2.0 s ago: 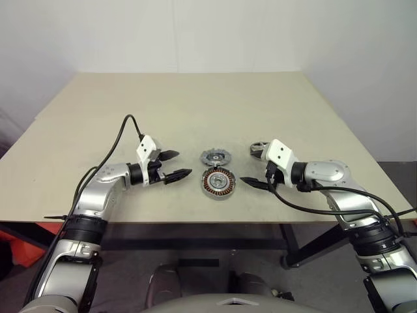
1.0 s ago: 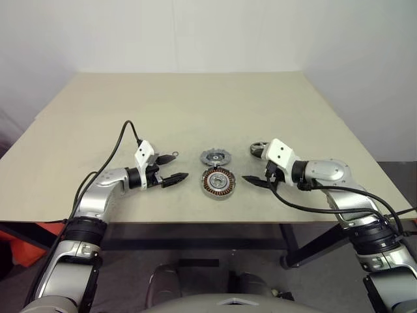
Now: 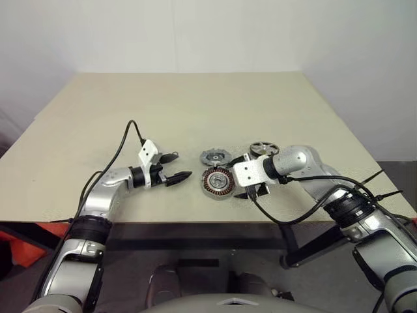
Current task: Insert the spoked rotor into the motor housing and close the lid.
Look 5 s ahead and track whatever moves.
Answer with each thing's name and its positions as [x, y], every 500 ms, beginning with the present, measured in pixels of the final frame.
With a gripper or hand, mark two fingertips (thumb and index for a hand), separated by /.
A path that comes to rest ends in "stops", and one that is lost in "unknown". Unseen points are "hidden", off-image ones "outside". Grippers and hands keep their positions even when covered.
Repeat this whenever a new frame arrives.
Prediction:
motor housing with copper coils: [218, 183] [217, 184] [215, 185] [214, 173] [214, 156] [216, 156] [218, 156] [217, 157] [216, 157] [218, 157] [222, 158]
gray motor lid: [216, 157] [214, 158] [211, 159] [208, 151] [208, 136] [212, 136] [213, 136] [212, 137] [211, 138] [213, 137] [217, 137]
spoked rotor: [265, 150] [263, 150] [261, 150] [257, 149] hidden hidden [259, 149] hidden [256, 149] [258, 149] [262, 150]
small metal ring: [175, 154] [175, 154] [173, 155] [170, 154] [166, 155] [168, 154] [169, 154] [169, 155] [169, 156] [169, 156] hidden
left gripper: [179, 156]/[192, 172] [176, 157]/[189, 173] [176, 156]/[189, 172] [174, 156]/[188, 172] [174, 157]/[187, 173] [162, 152]/[177, 165] [163, 149]/[180, 158] [169, 151]/[179, 156] [172, 154]/[176, 156] [181, 151]/[185, 153] [204, 142]/[208, 146]
right gripper: [226, 166]/[233, 196] [220, 177]/[231, 203] [216, 181]/[225, 202] [217, 167]/[220, 188] [216, 149]/[218, 171] [206, 137]/[208, 160] [220, 144]/[216, 164] [232, 138]/[225, 158] [237, 134]/[228, 153] [244, 143]/[233, 161] [250, 162]/[238, 179]
human hand: outside outside outside outside outside outside [388, 136]/[379, 136] [362, 138]/[351, 136] [337, 121]/[327, 118] outside outside

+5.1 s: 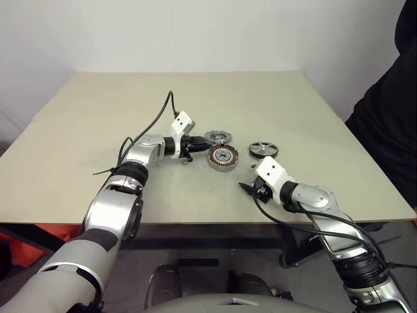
small metal ring: hidden hidden [188, 162] [188, 161] hidden hidden hidden hidden [278, 190] [276, 189] [261, 177]
left gripper: [208, 141]/[212, 145] [193, 149]/[199, 156] [181, 157]/[188, 167] [183, 156]/[191, 167] [183, 157]/[191, 167] [183, 157]/[192, 168] [193, 158]/[200, 169] [203, 158]/[210, 170] [196, 158]/[203, 169] [194, 160]/[201, 170] [194, 163]/[200, 174]
right gripper: [251, 166]/[238, 183] [249, 166]/[237, 183] [247, 165]/[236, 182] [247, 165]/[235, 182] [248, 166]/[237, 183] [249, 166]/[238, 184] [264, 169]/[251, 184] [284, 172]/[268, 184] [282, 184]/[269, 191] [276, 186]/[273, 189] [261, 176]/[258, 179]
human hand: outside outside [230, 123]/[222, 124] [192, 160]/[187, 160] [238, 169]/[232, 166] [284, 177]/[276, 172] [326, 157]/[318, 155] [379, 131]/[372, 134] [380, 112]/[375, 110] outside outside

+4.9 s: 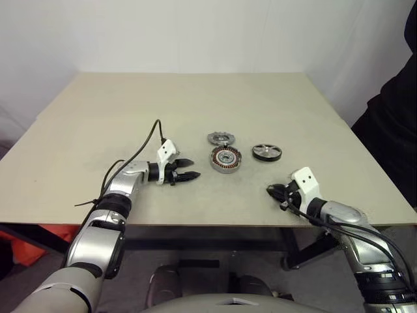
small metal ring: [269, 188] [238, 155] [226, 153] [223, 155] stops
right gripper: [268, 186]/[266, 189] [238, 153]/[235, 156] [227, 150]/[223, 153] [223, 152]/[220, 155] [223, 152]/[221, 156] [227, 149]/[218, 160] [227, 146]/[218, 158] [225, 149]/[223, 152] [223, 149]/[221, 153] [225, 142]/[222, 145] [226, 146]/[223, 149]

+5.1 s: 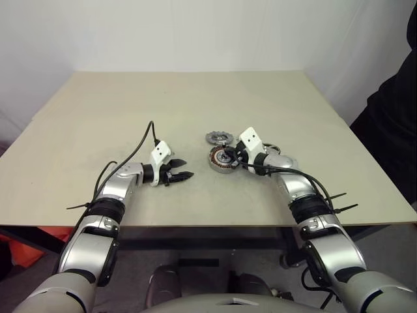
left gripper: [187, 163]/[194, 174] [187, 163]/[194, 174] [187, 163]/[194, 174] [187, 163]/[194, 174] [186, 162]/[194, 173] [186, 163]/[193, 174] [185, 164]/[193, 175] [185, 164]/[192, 174] [186, 163]/[193, 174] [190, 160]/[197, 172] [196, 156]/[203, 168]
right gripper: [226, 147]/[223, 150] [225, 145]/[222, 147] [223, 148]/[220, 151] [224, 149]/[221, 151] [225, 149]/[223, 152] [221, 147]/[219, 149] [220, 147]/[217, 149] [223, 149]/[221, 152] [230, 145]/[227, 147] [260, 139]/[258, 142] [286, 142]/[285, 147]

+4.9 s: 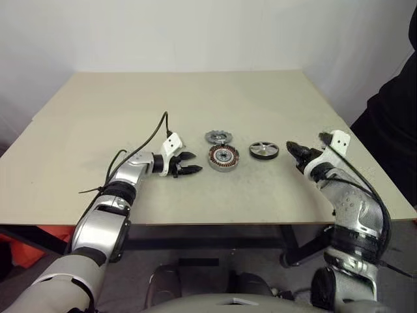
spoked rotor: [264, 151] [264, 151] [264, 149] [253, 141] [233, 132] [226, 153] [221, 149] [222, 150] [224, 150] [226, 152] [227, 155]
right gripper: [287, 142]/[287, 146] [278, 146]/[279, 152] [264, 149]/[265, 154] [251, 142]/[251, 147] [231, 134]/[232, 140] [225, 155]/[226, 160] [221, 152]/[222, 157] [221, 153]/[222, 158] [224, 152]/[224, 157] [229, 152]/[230, 157] [238, 153]/[239, 158]

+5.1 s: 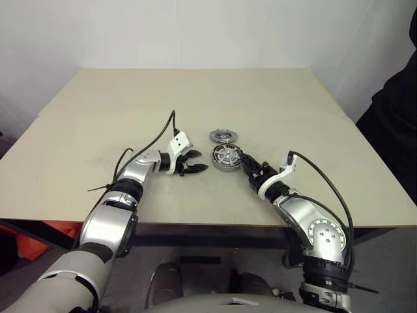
motor housing with copper coils: [227, 157] [228, 157] [229, 158] [228, 158] [225, 157] [222, 158] [216, 157] [216, 150] [217, 145] [200, 156] [193, 160]
gray motor lid: [223, 136] [225, 136] [225, 138] [224, 137] [221, 138] [217, 138] [212, 137] [220, 134] [240, 140] [230, 161] [225, 170]
spoked rotor: [227, 155] [228, 155] [229, 156] [228, 156] [226, 155] [222, 156] [216, 155] [217, 148] [217, 144] [200, 154] [192, 158]
left gripper: [202, 154]/[208, 166] [200, 154]/[207, 166] [195, 156]/[203, 168] [199, 155]/[206, 167] [197, 157]/[205, 169] [197, 156]/[205, 168] [197, 156]/[205, 167] [194, 156]/[202, 166] [186, 152]/[195, 163] [162, 151]/[172, 160] [152, 151]/[162, 159]
right gripper: [240, 153]/[240, 158] [230, 143]/[227, 147] [220, 151]/[217, 154] [243, 140]/[242, 159] [235, 142]/[241, 162] [233, 148]/[240, 166] [227, 151]/[233, 167] [226, 151]/[230, 161] [223, 144]/[223, 156] [203, 151]/[200, 162] [195, 155]/[191, 165]

